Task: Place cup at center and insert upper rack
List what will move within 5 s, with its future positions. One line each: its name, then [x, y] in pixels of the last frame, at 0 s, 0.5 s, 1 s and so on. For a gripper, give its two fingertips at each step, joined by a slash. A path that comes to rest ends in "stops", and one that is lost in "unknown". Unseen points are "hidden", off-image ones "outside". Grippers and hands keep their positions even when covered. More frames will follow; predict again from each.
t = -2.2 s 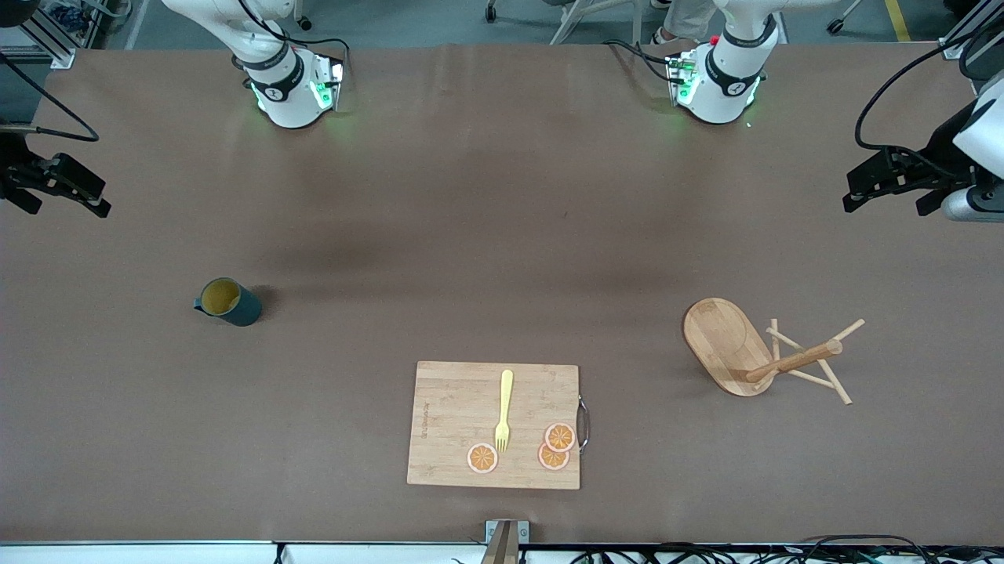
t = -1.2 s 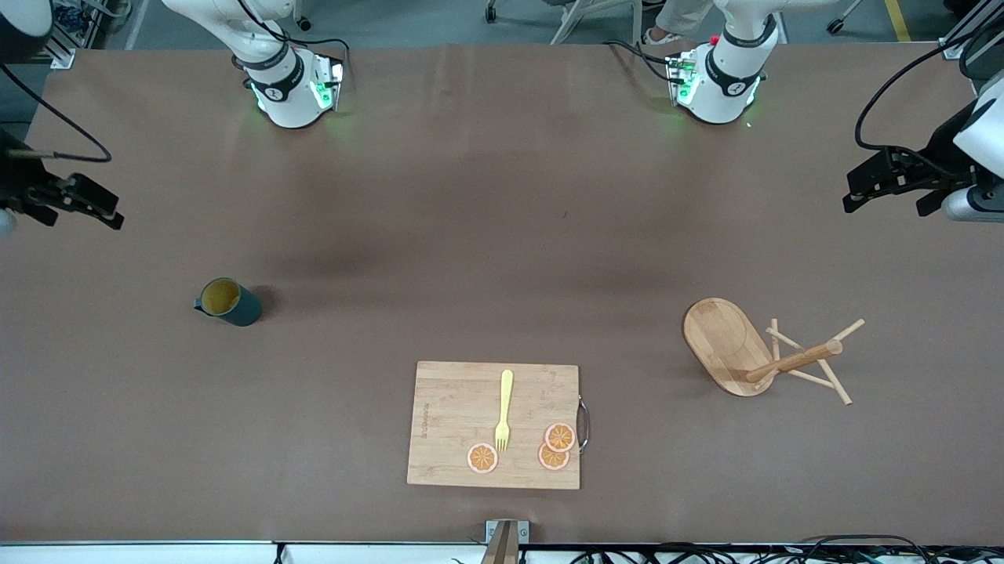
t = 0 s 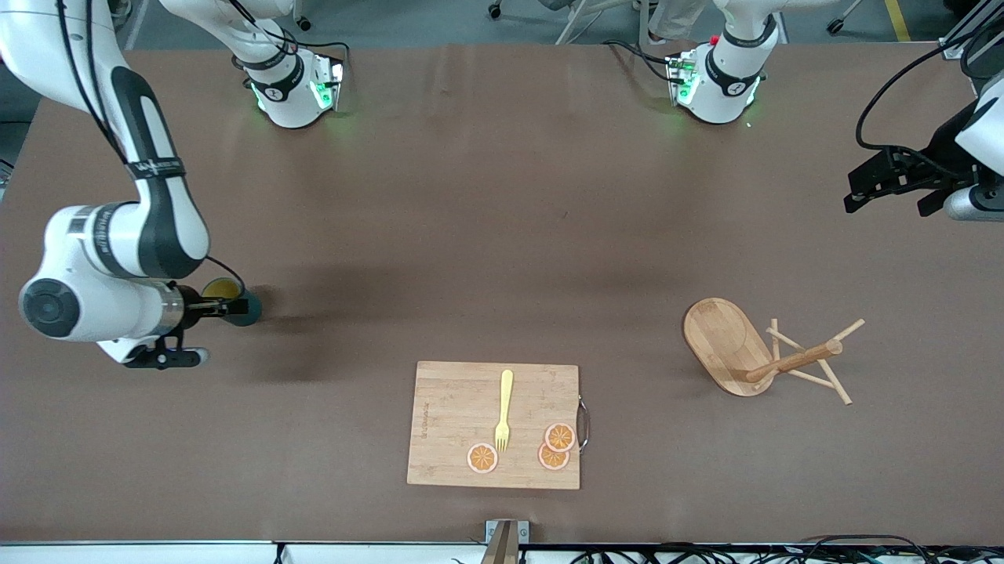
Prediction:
robot's right gripper: [198, 307]/[243, 306] [212, 297]/[255, 297] [223, 291]/[255, 291] [235, 292]/[240, 292] [252, 298]/[255, 298] [353, 302]/[356, 302] [463, 277]/[466, 277] [512, 263]/[515, 263] [529, 259]/[531, 260] [534, 249]/[536, 249] [533, 248]/[538, 248]

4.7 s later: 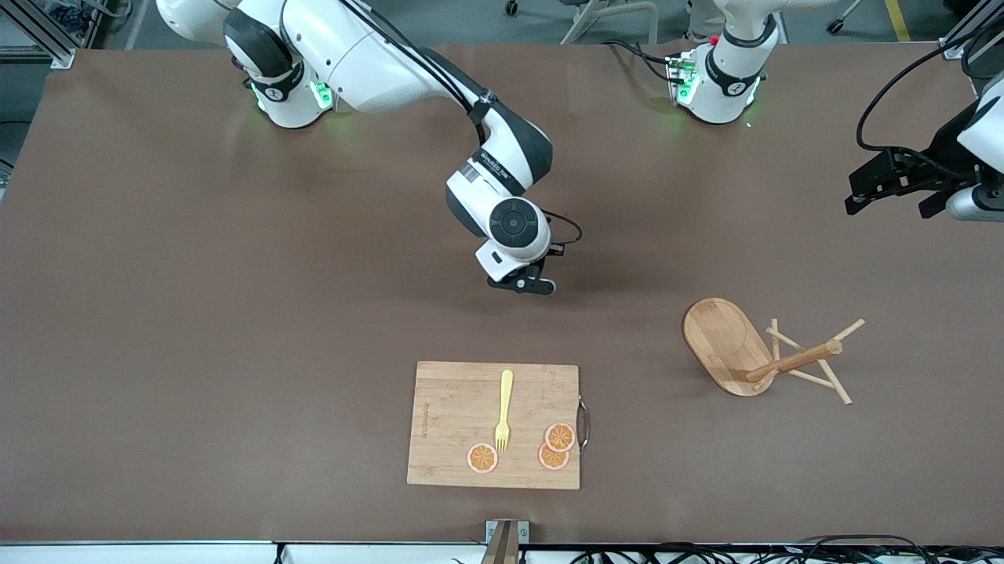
robot's left gripper: [850, 209]/[918, 213] [849, 209]/[917, 213] [809, 196]/[875, 203] [733, 176]/[797, 180] [613, 141]/[674, 143] [505, 140]/[561, 134] [463, 163]/[510, 151] [447, 176]/[490, 164] [444, 194]/[486, 185] [454, 206]/[494, 199] [462, 226]/[500, 220]
robot's right gripper: [533, 249]/[536, 249] [529, 247]/[546, 249] [513, 242]/[557, 249] [332, 288]/[380, 305] [158, 309]/[204, 329] [29, 292]/[83, 304] outside/[45, 281] outside/[56, 262] [8, 243]/[73, 247] stops

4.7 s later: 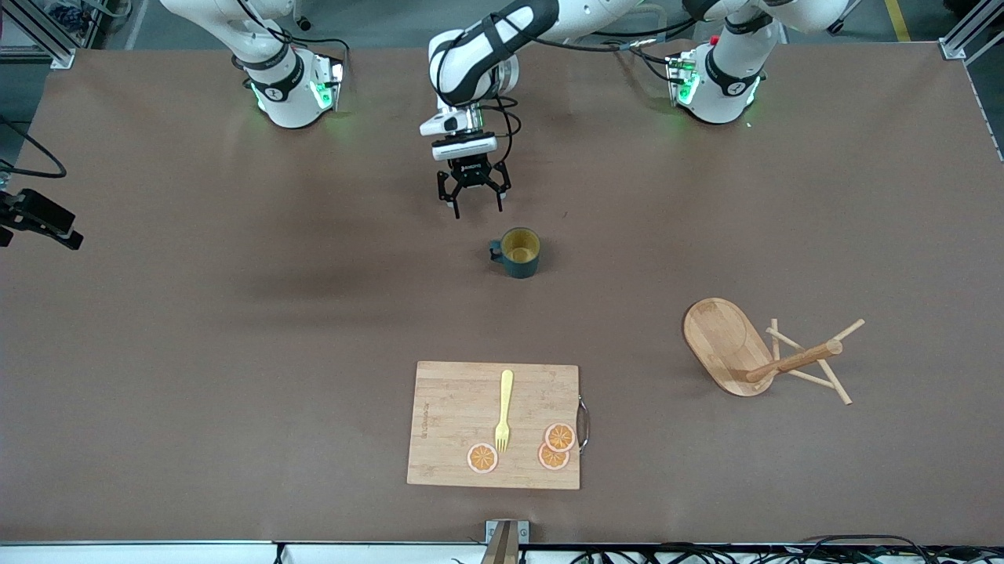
teal mug with yellow interior: [518, 252] [518, 252] [518, 252] [518, 252] [518, 252] [511, 251] [502, 250] [491, 246] [495, 228] [526, 220] [579, 249]
robot's left gripper: [460, 216]/[499, 210] [460, 234]/[498, 230] [461, 245]/[499, 242] [459, 249]/[497, 247] [459, 258]/[496, 256] [466, 264]/[489, 262] [475, 265]/[477, 265] [465, 258]/[467, 258] [457, 240]/[460, 240] [481, 233]/[483, 232] [536, 267]/[537, 265]

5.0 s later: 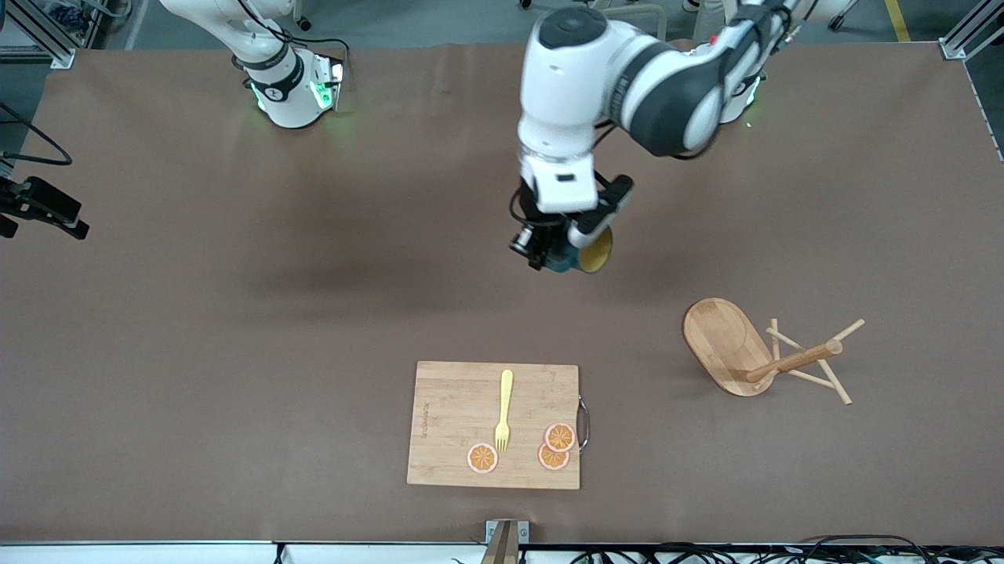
teal mug with yellow interior: [579, 249] [624, 273] [657, 283] [695, 296] [726, 308] [737, 314] [749, 320] [761, 326] [768, 330] [767, 334] [766, 339]
robot's left gripper: [536, 267]/[537, 265] [597, 305]/[598, 302] [636, 319]/[636, 317] [682, 334]/[681, 331] [715, 344]/[715, 341] [728, 348]/[728, 346] [734, 352]/[734, 350] [751, 358]/[750, 355] [756, 361]/[756, 358] [766, 375]/[763, 349] [786, 384]/[785, 340]

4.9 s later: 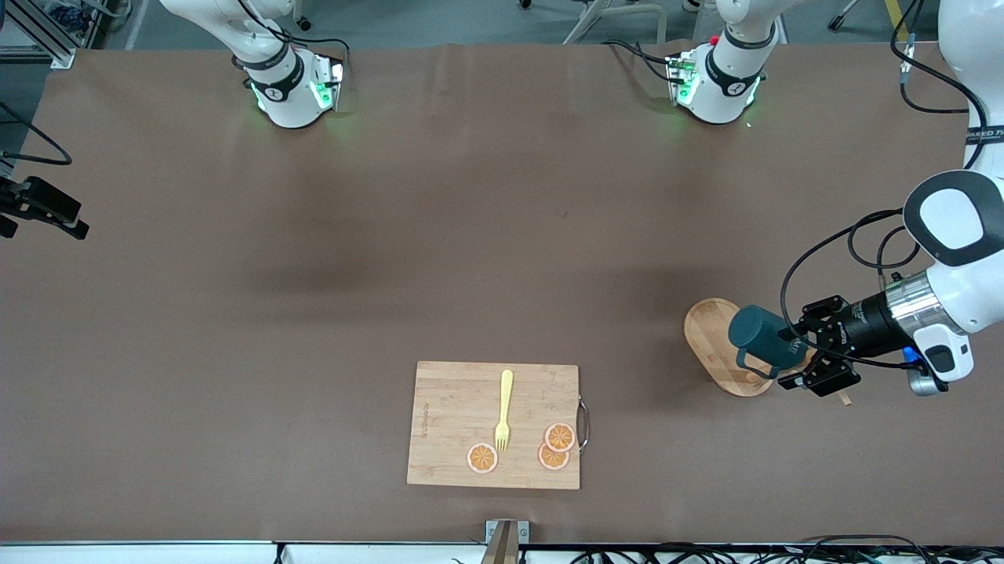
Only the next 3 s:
robot's left gripper: [783, 384]/[782, 339] [814, 377]/[818, 334] [830, 333]/[857, 301] [855, 281]/[900, 264] [874, 246]/[930, 240] [877, 234]/[937, 230] [885, 229]/[947, 227]

